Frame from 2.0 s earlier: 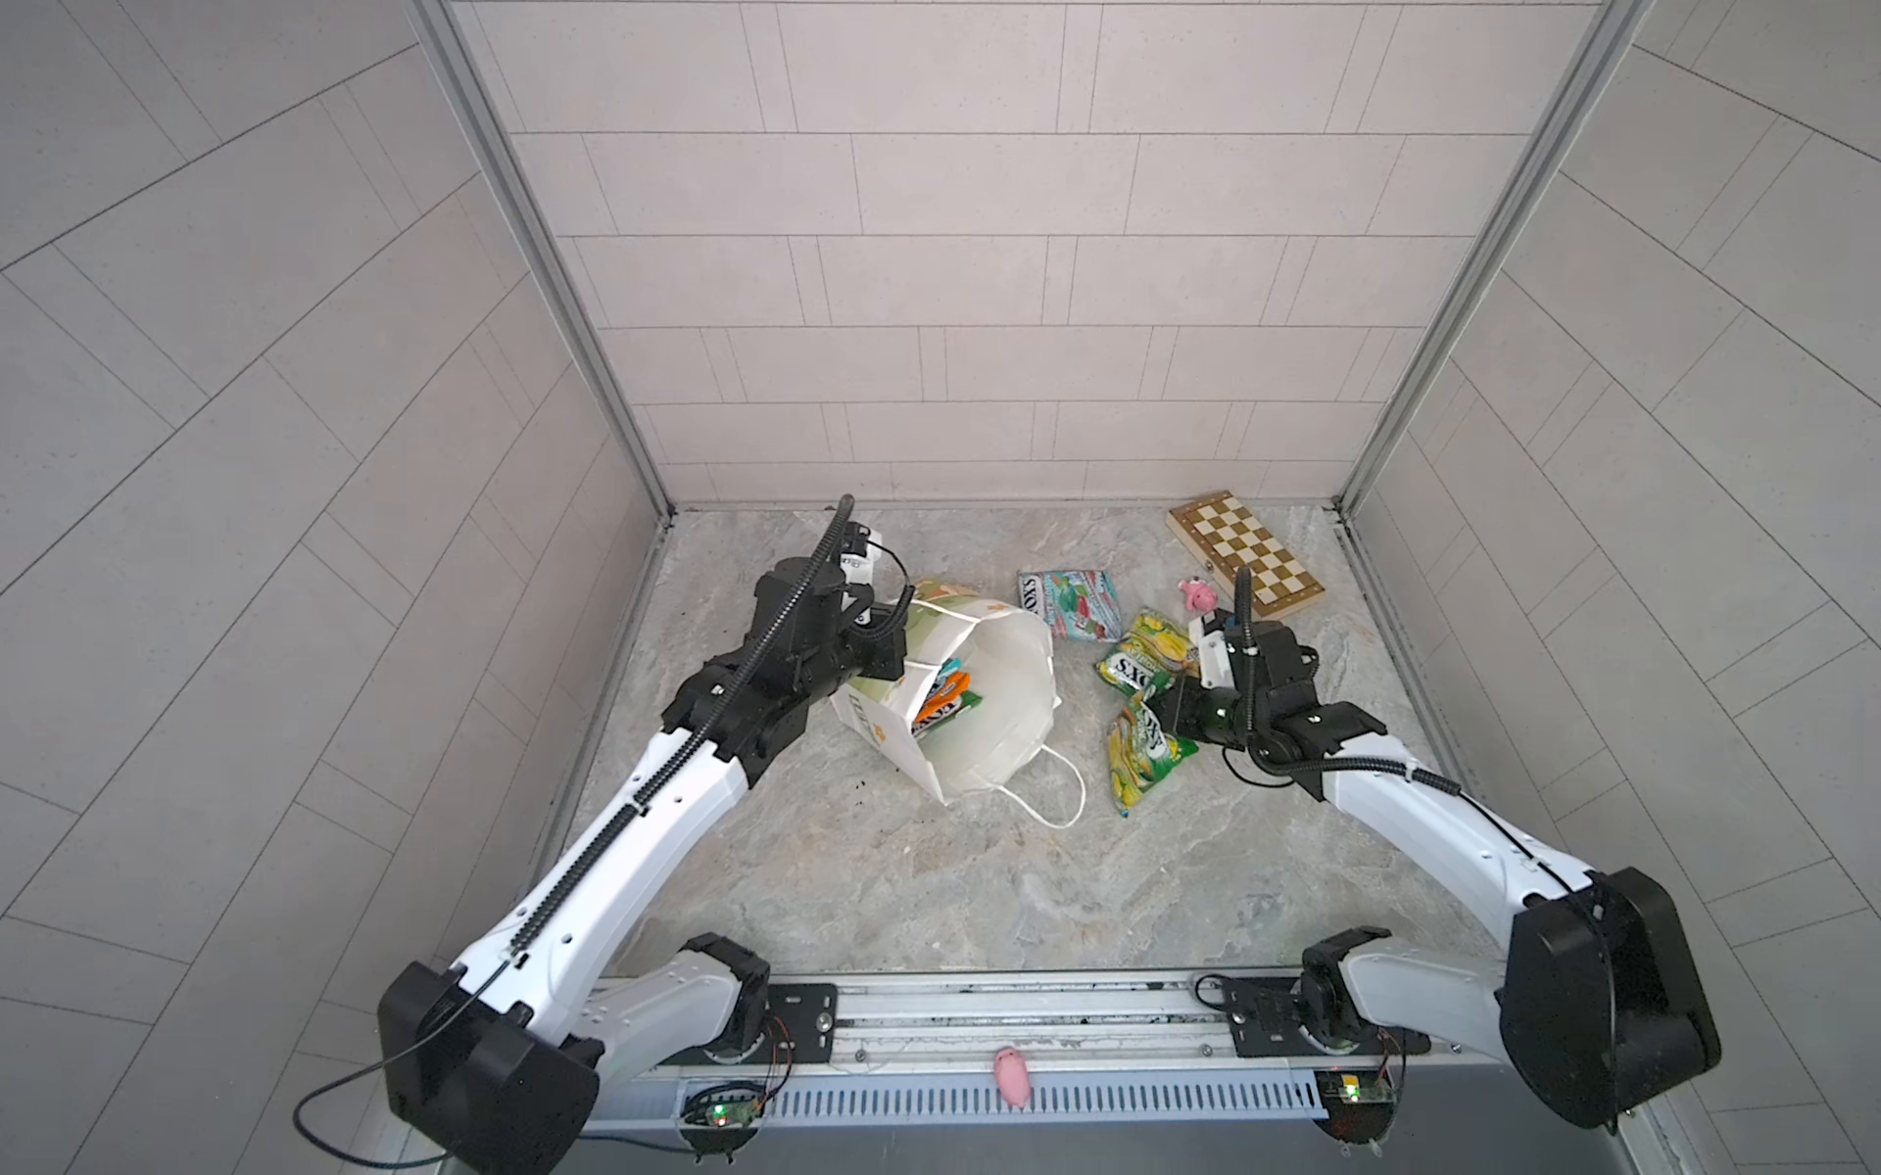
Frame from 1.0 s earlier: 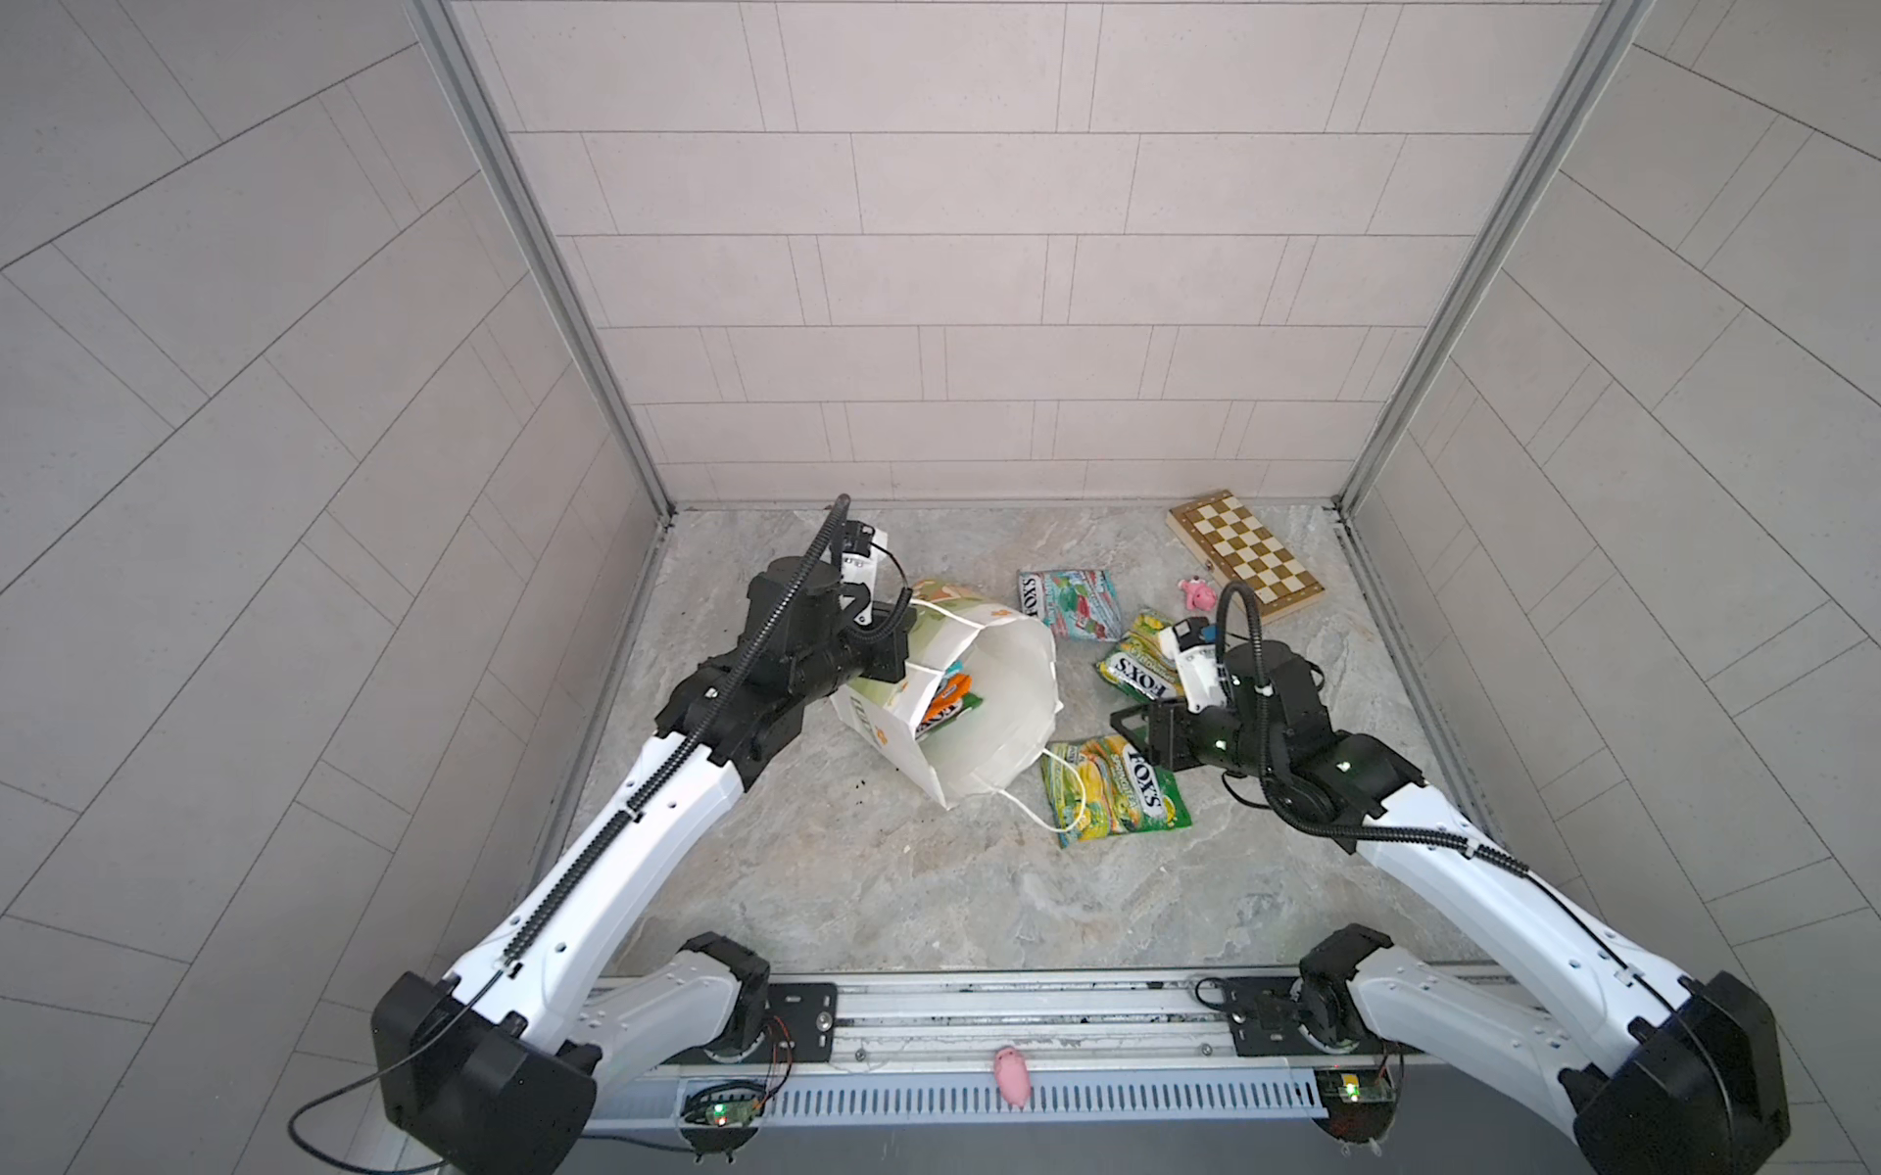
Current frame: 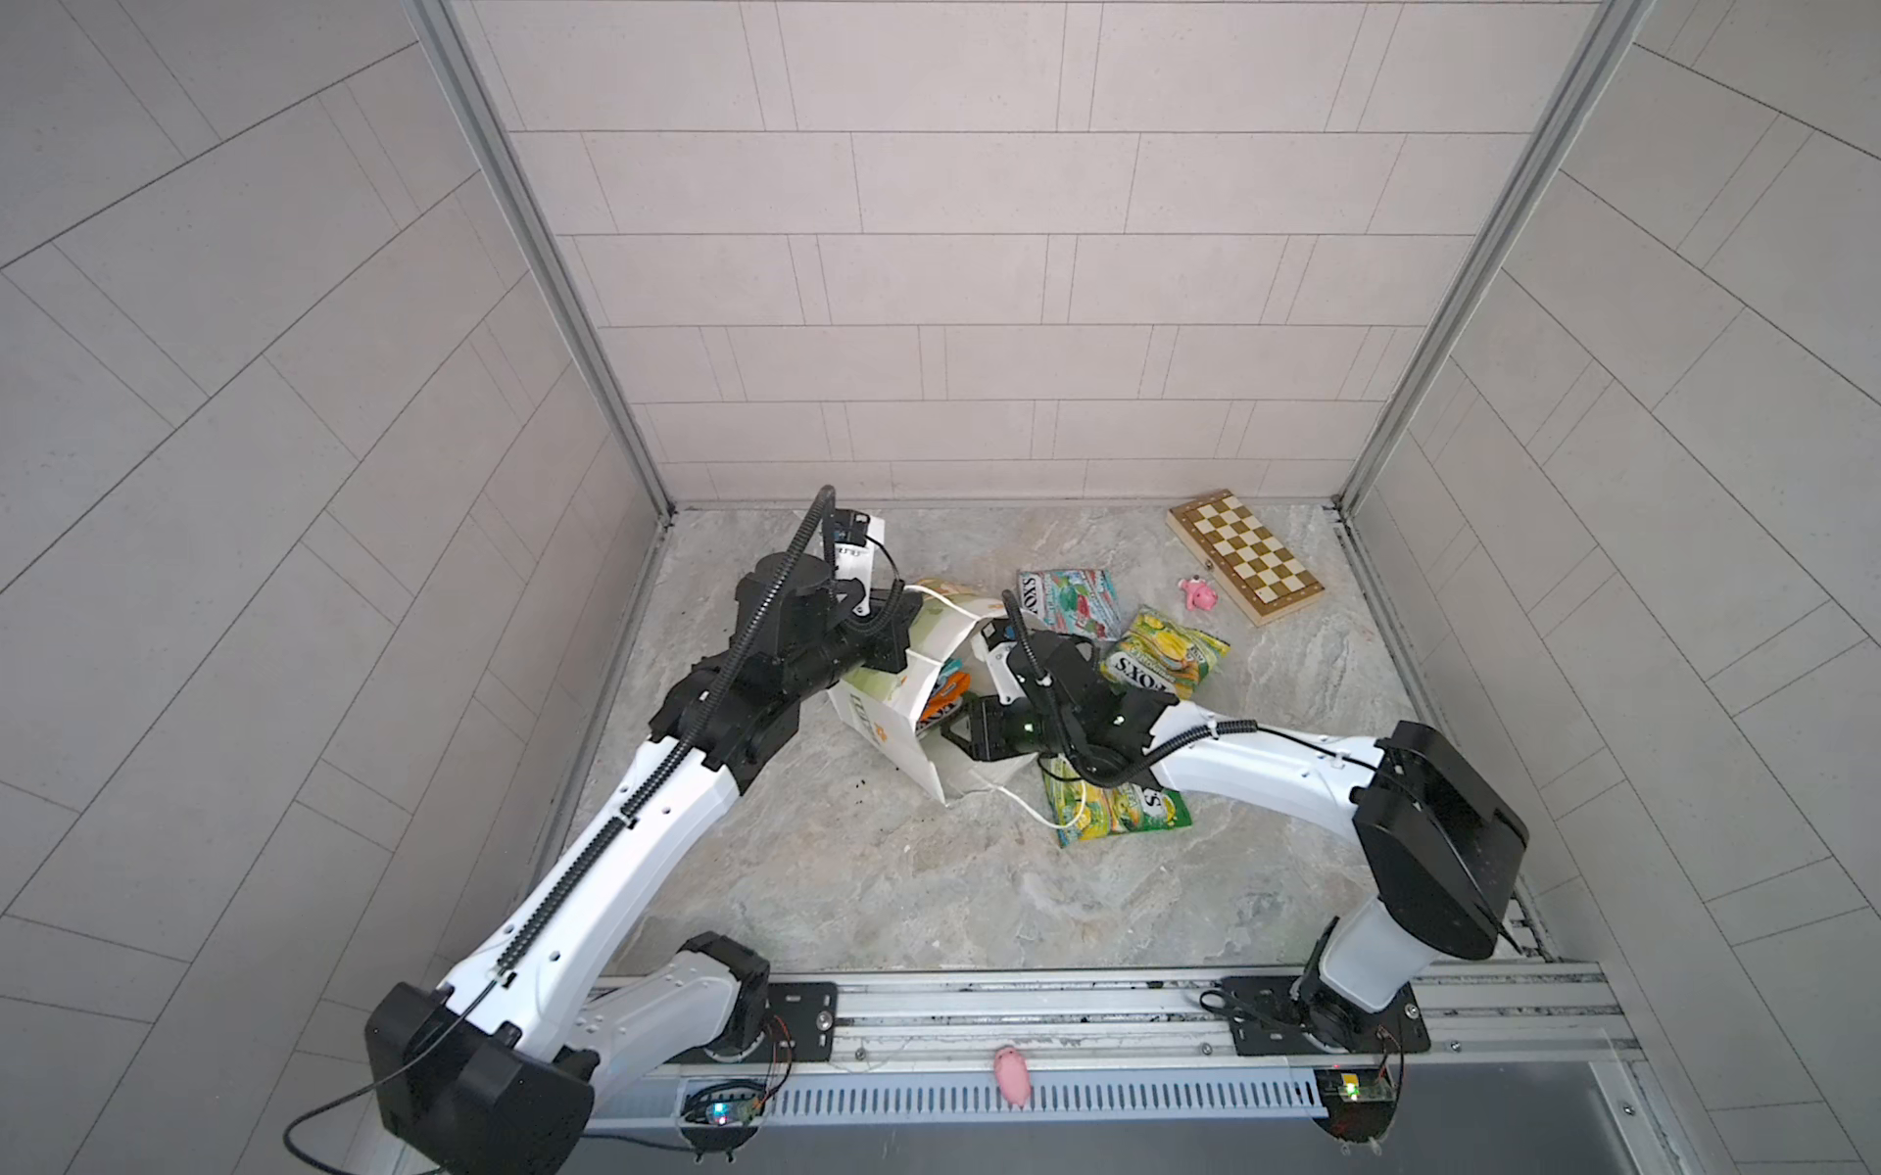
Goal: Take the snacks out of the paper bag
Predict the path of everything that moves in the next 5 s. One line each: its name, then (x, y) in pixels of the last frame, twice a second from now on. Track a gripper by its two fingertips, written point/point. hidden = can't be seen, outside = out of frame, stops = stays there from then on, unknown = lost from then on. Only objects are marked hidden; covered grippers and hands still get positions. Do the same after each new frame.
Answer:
teal candy packet: (923, 690) hidden hidden hidden hidden (940, 673) (962, 673) (1013, 664) (1152, 653) (1237, 681) (1254, 725)
right gripper: (940, 720)/(949, 740) (932, 702)/(941, 726) (924, 685)/(933, 711) (917, 670)/(924, 694) (922, 664)/(927, 683) (935, 664)/(938, 677) (969, 662)/(972, 674) (1025, 654)/(1028, 666) (1158, 642)/(1161, 654) (1245, 668)/(1248, 679) (1271, 706)/(1273, 720)

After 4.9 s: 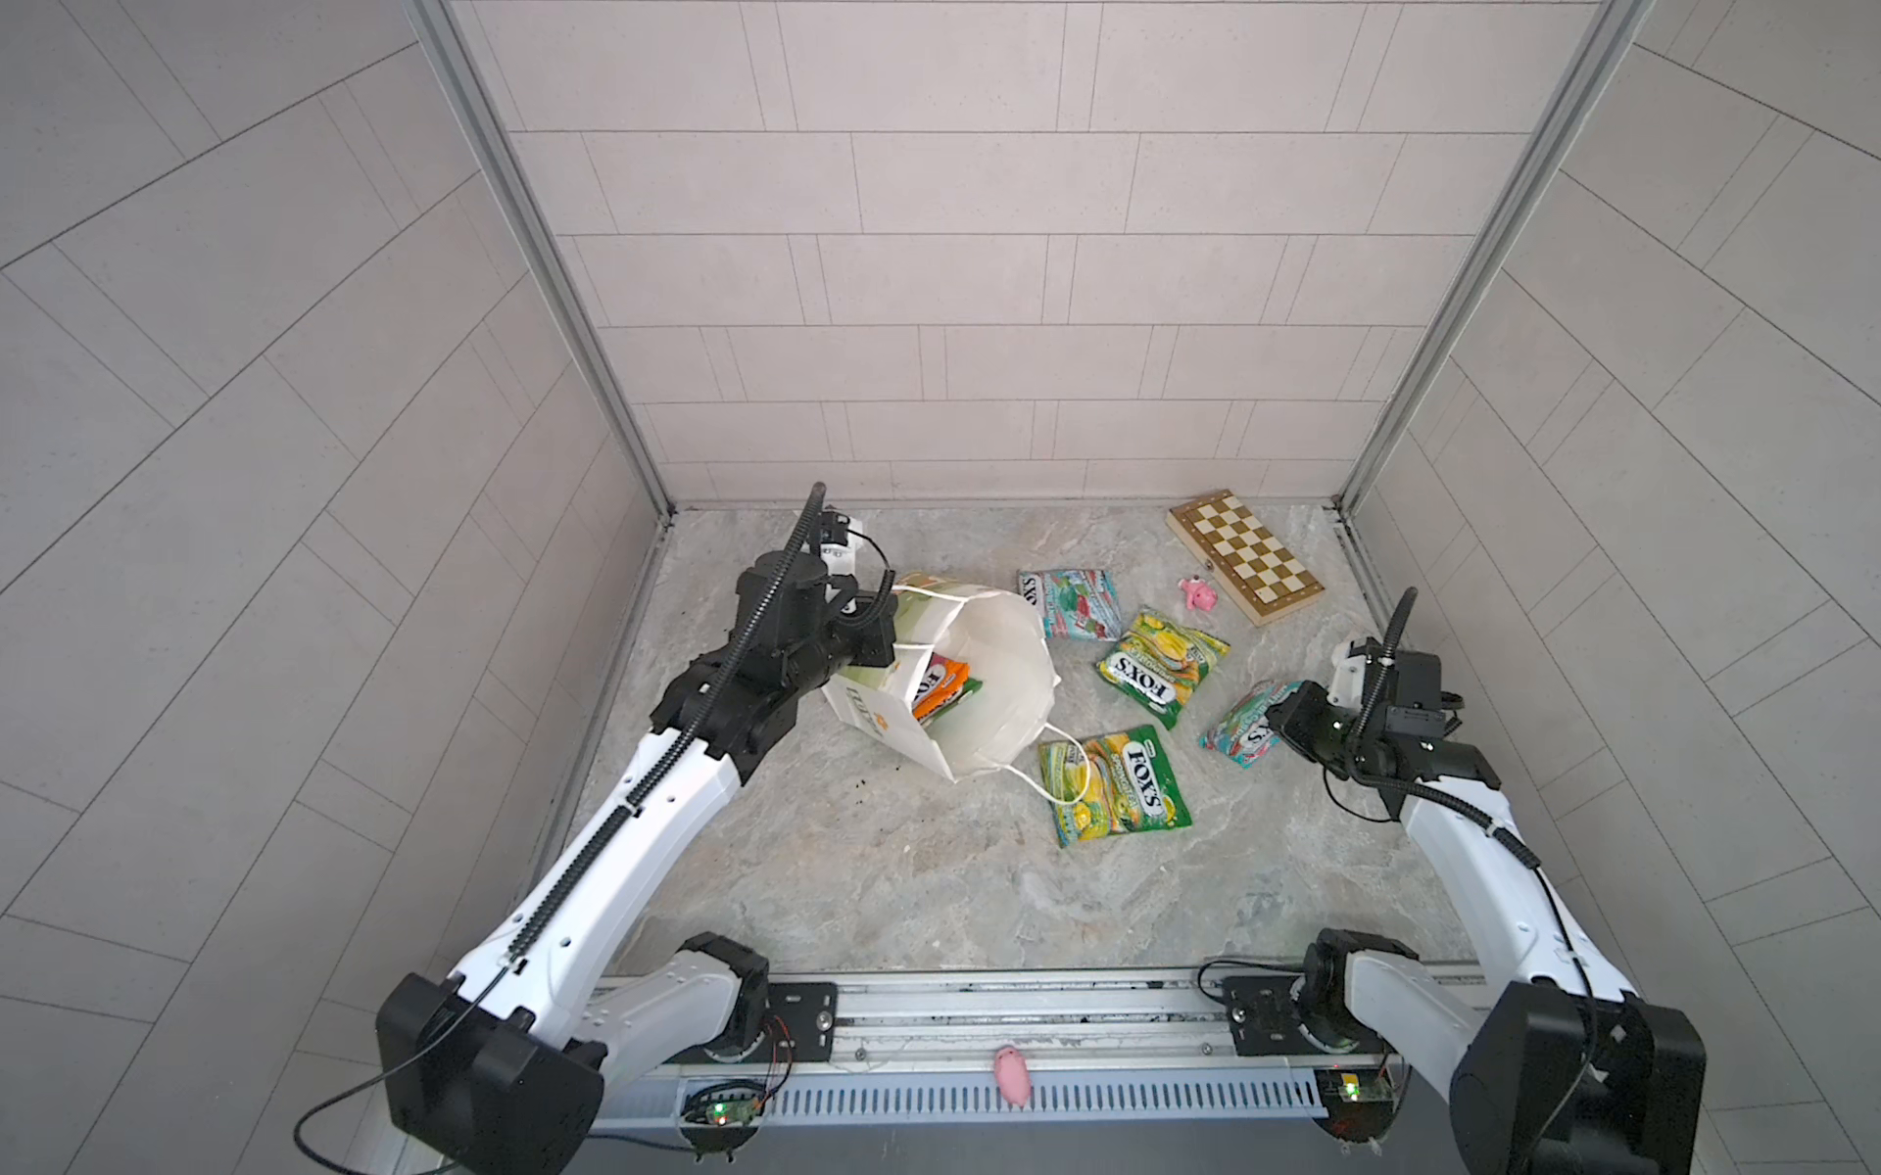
left gripper: (890, 573)/(896, 585) (894, 578)/(901, 589) (900, 583)/(909, 595) (915, 587)/(924, 599) stops
right gripper: (1267, 708)/(1270, 720) (1288, 700)/(1284, 723) (1274, 689)/(1269, 720) (1122, 681)/(1130, 703) (989, 713)/(998, 731) (946, 708)/(955, 728) (938, 693)/(947, 716) (935, 680)/(942, 706) (931, 672)/(937, 700) (924, 665)/(930, 693) (918, 669)/(922, 683)

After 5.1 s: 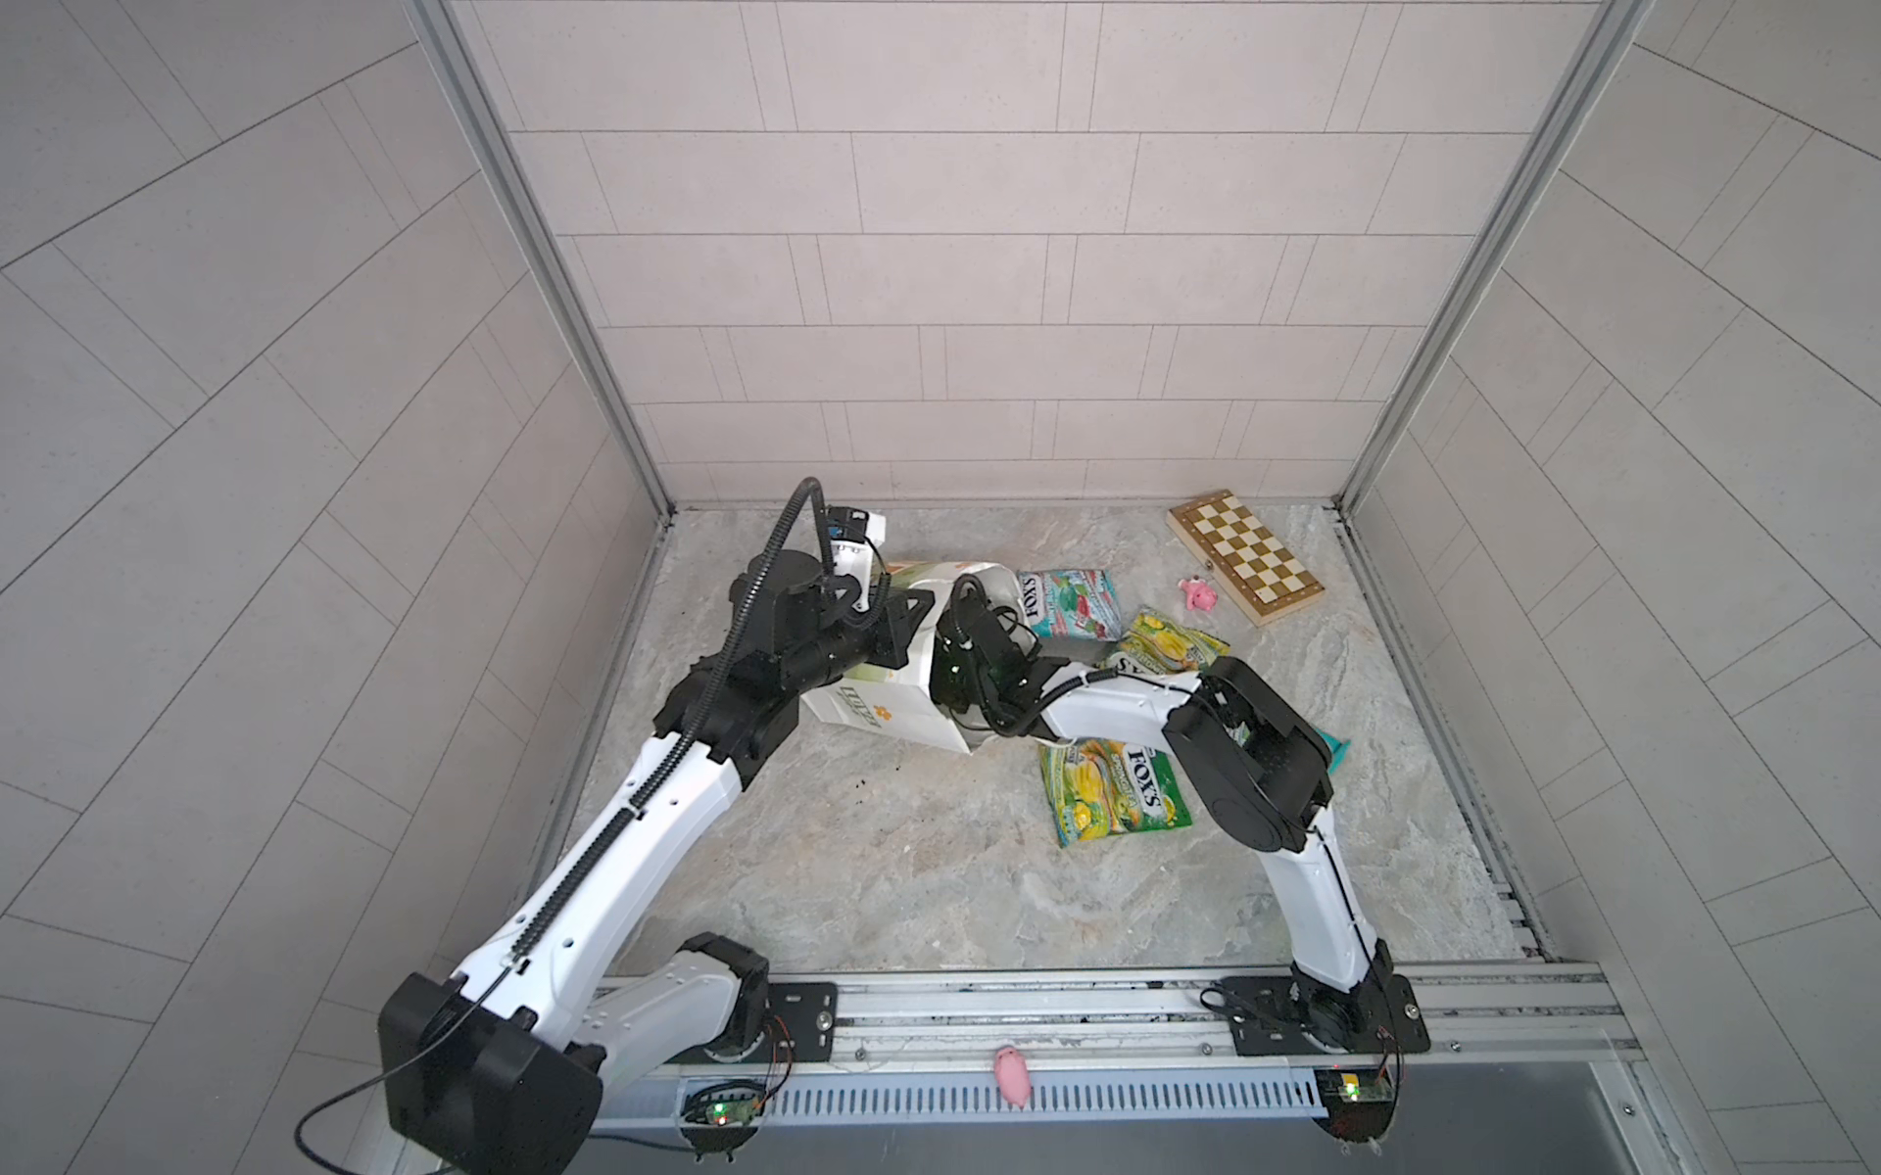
orange candy packet: hidden (935, 684) (949, 687) (996, 680) (1070, 673) (1143, 665) (1123, 673) (1079, 685) (1035, 696) stops
left gripper: (923, 587)/(932, 596) (906, 583)/(915, 594) (899, 581)/(908, 593) (891, 578)/(900, 590) (880, 574)/(889, 586) (869, 571)/(878, 582) (865, 570)/(874, 582) (863, 570)/(872, 582) (861, 570)/(870, 582) (868, 572)/(877, 584) (882, 578)/(891, 587)
right gripper: (917, 670)/(920, 681) (930, 674)/(932, 686) (947, 674)/(950, 686) (999, 659)/(1002, 671) (1070, 651)/(1073, 662) (1141, 642)/(1144, 654) (1124, 648)/(1128, 660) (1085, 657)/(1090, 669) (1046, 667)/(1052, 679) (1067, 640)/(1073, 665) (1077, 637)/(1083, 659)

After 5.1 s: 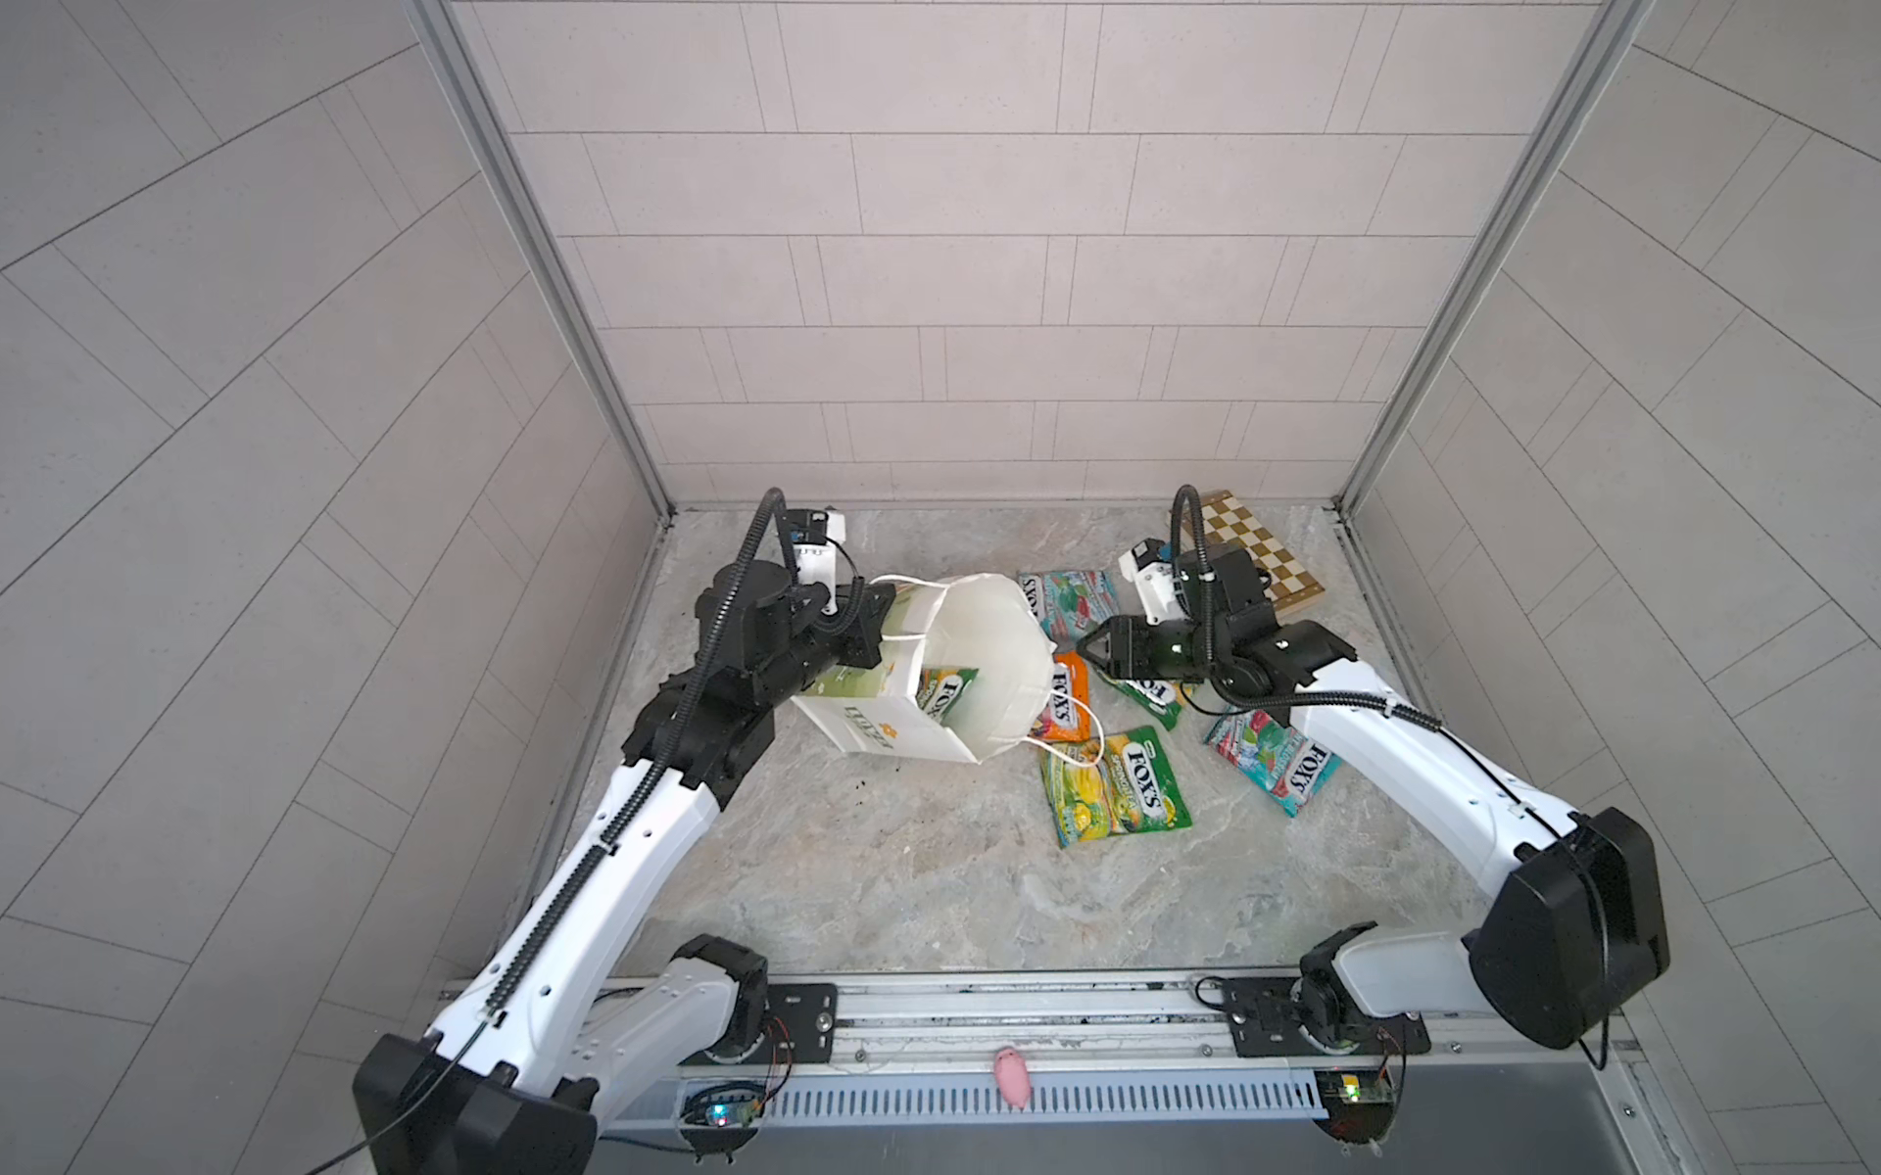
white paper bag: (926, 670) (922, 688) (905, 726) (905, 711) (911, 687) stops
green and yellow candy packet: (926, 693) (916, 707) (890, 734) (890, 723) (896, 705) (896, 705) (899, 700) (902, 696) hidden (909, 693) (930, 674)
left gripper: (885, 579)/(893, 587) (893, 586)/(903, 598) (899, 605)/(911, 617) (896, 590)/(908, 602) (899, 576)/(911, 587) (894, 578)/(906, 590) (912, 583)/(924, 593) (936, 587)/(945, 599) (928, 587)/(936, 599) (885, 585)/(894, 597) (872, 588)/(881, 599)
right gripper: (1079, 637)/(1085, 658) (1009, 698)/(1018, 719) (958, 740)/(970, 761) (985, 734)/(996, 755) (940, 764)/(952, 784) (914, 727)/(923, 750) (906, 696)/(915, 722) (905, 682)/(911, 706) (909, 685)/(912, 697) (915, 686)/(918, 697) (924, 674)/(927, 685)

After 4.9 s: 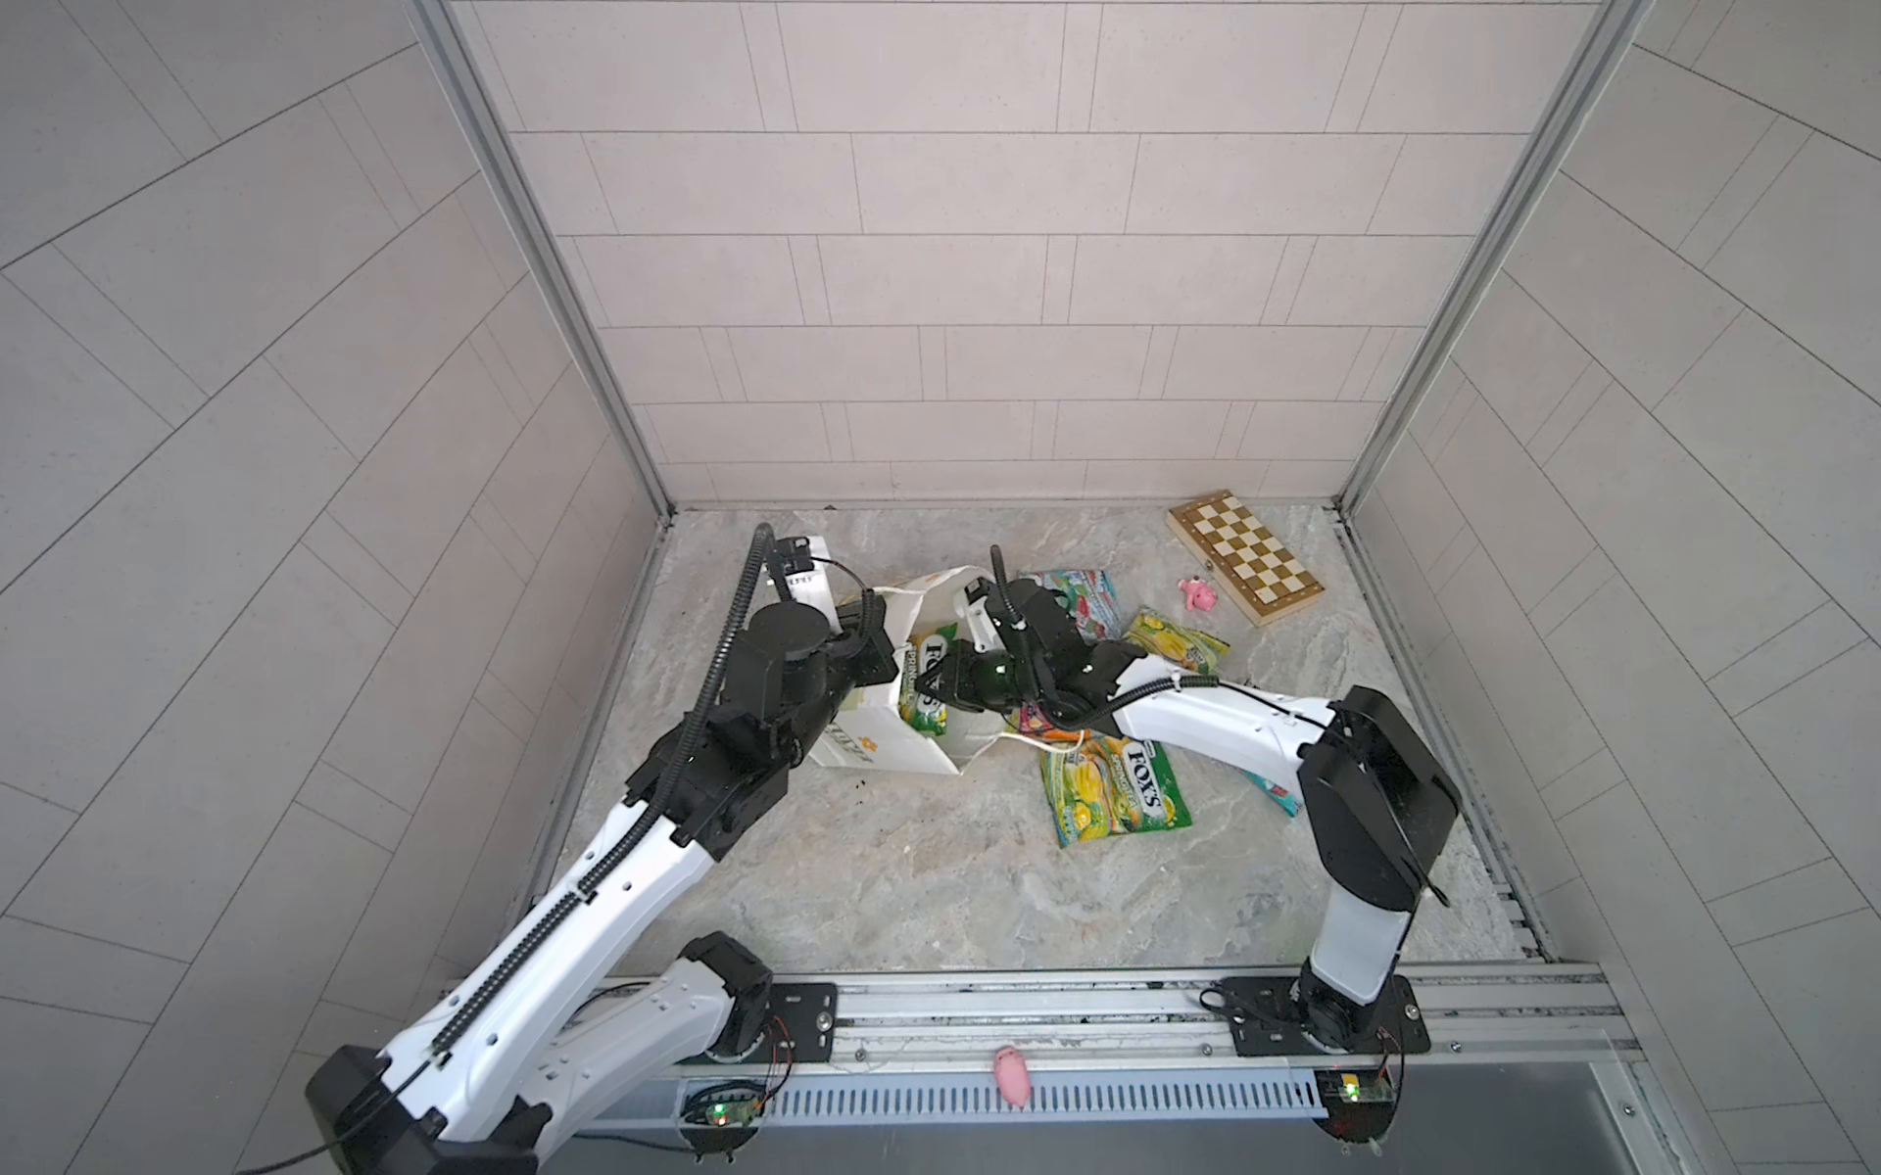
green and yellow candy packet: (926, 679) (945, 653) (1018, 596) (1141, 615) (1127, 735) (1035, 778) (1005, 794) stops
left gripper: (873, 587)/(882, 599) (867, 590)/(875, 599) (861, 590)/(870, 599) (845, 590)/(853, 599) (827, 588)/(839, 597) (826, 587)/(838, 596) (826, 587)/(838, 596) (826, 587)/(838, 596) (831, 587)/(842, 596) (848, 571)/(860, 580) (881, 532)/(892, 543)
right gripper: (917, 679)/(920, 690) (951, 653)/(954, 665) (1033, 601)/(1036, 613) (1153, 618)/(1156, 630) (1139, 724)/(1142, 736) (1046, 770)/(1049, 781) (1016, 784)/(1019, 795) (996, 787)/(1002, 811) (1015, 780)/(1023, 806) (1057, 751)/(1066, 777) (1116, 731)/(1125, 758)

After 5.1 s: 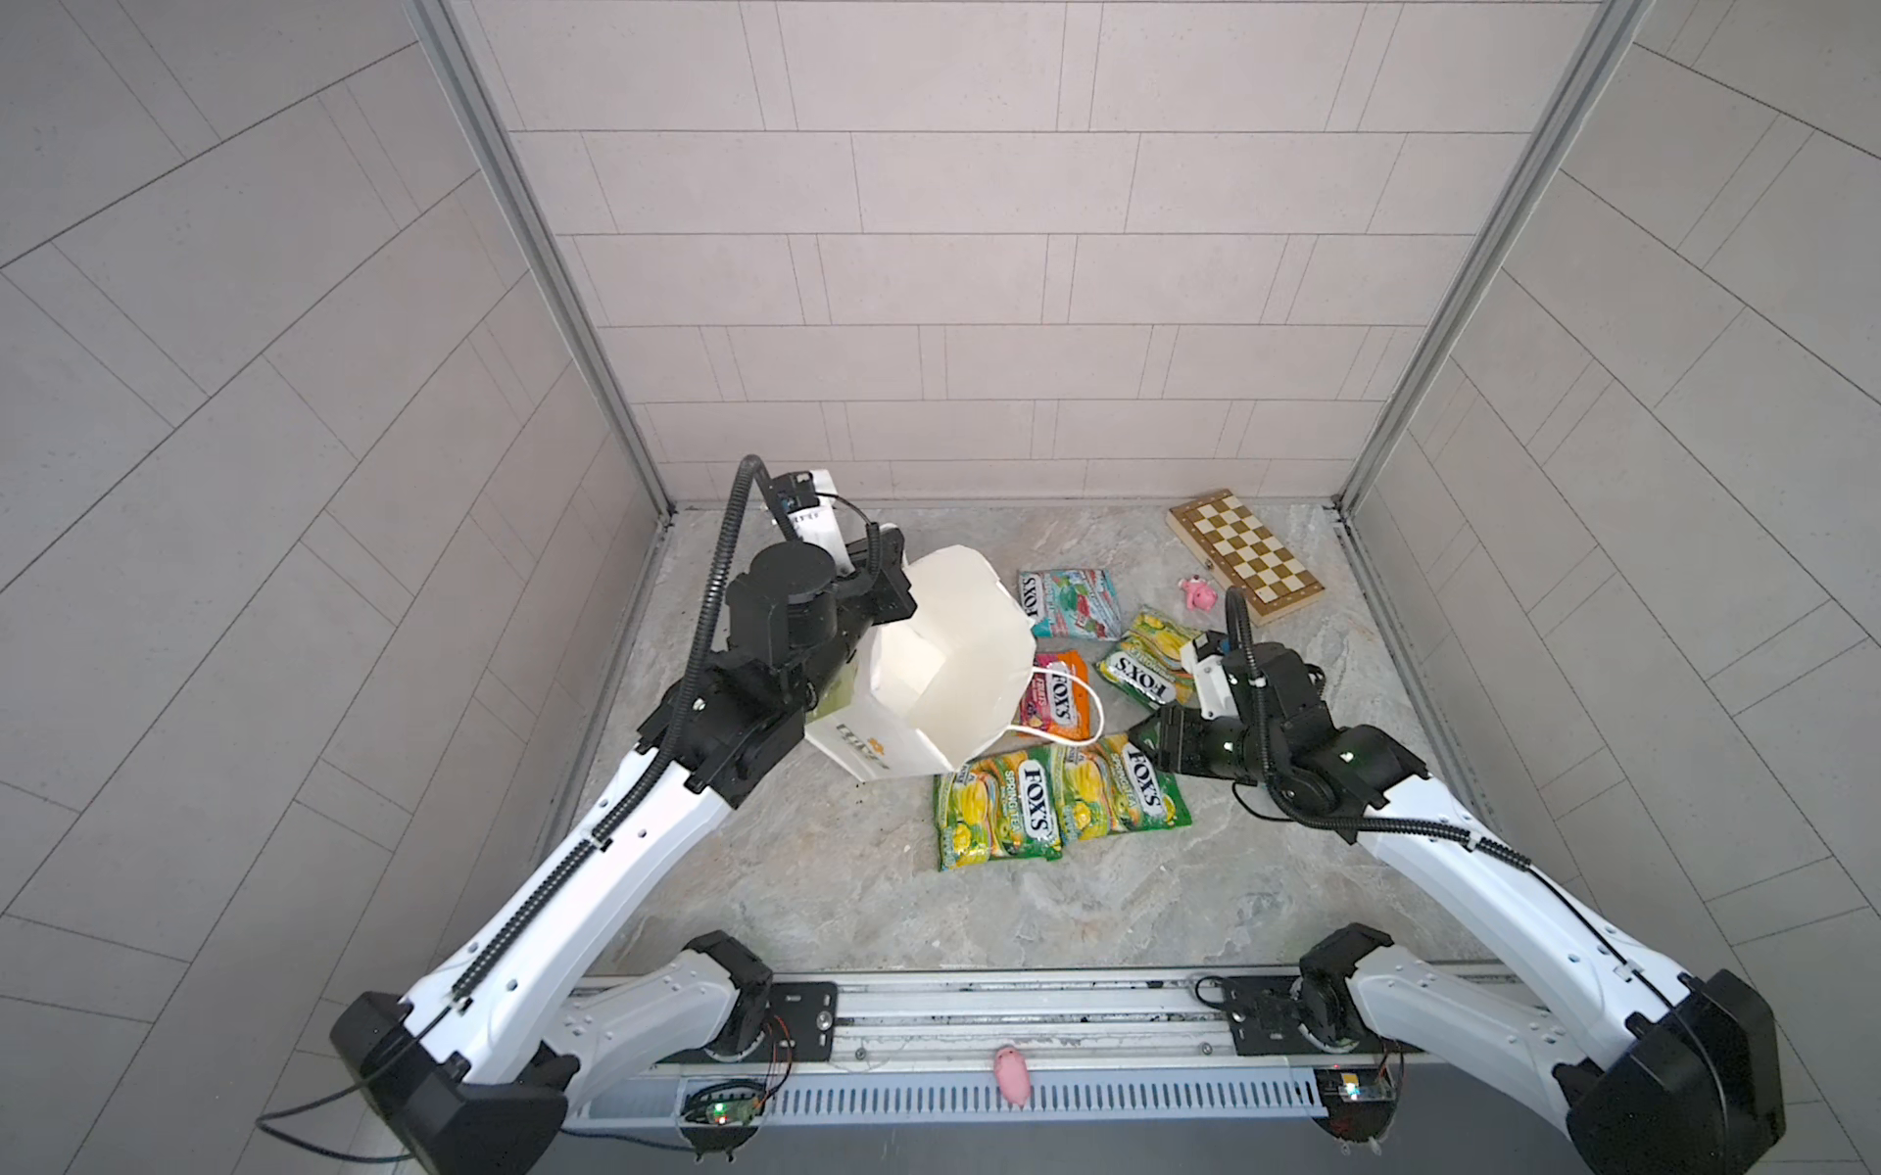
white paper bag: (923, 667) (944, 608) (923, 605) (885, 612) stops
left gripper: (888, 523)/(899, 535) (893, 479)/(905, 493) (832, 491)/(843, 502) (790, 510)/(799, 544) (780, 527)/(789, 576) (770, 592)/(784, 645) (747, 676)/(774, 721) (725, 678)/(766, 714) (723, 660)/(775, 670) (700, 652)/(764, 658) (705, 652)/(773, 664)
right gripper: (1129, 728)/(1137, 755) (1132, 734)/(1140, 761) (1132, 734)/(1140, 761) (1134, 734)/(1143, 761) (1150, 734)/(1159, 763) (1199, 717)/(1202, 752) (1256, 688)/(1254, 731) (1264, 680)/(1297, 674) (1253, 674)/(1301, 665) (1246, 667)/(1302, 658) (1237, 673)/(1293, 664)

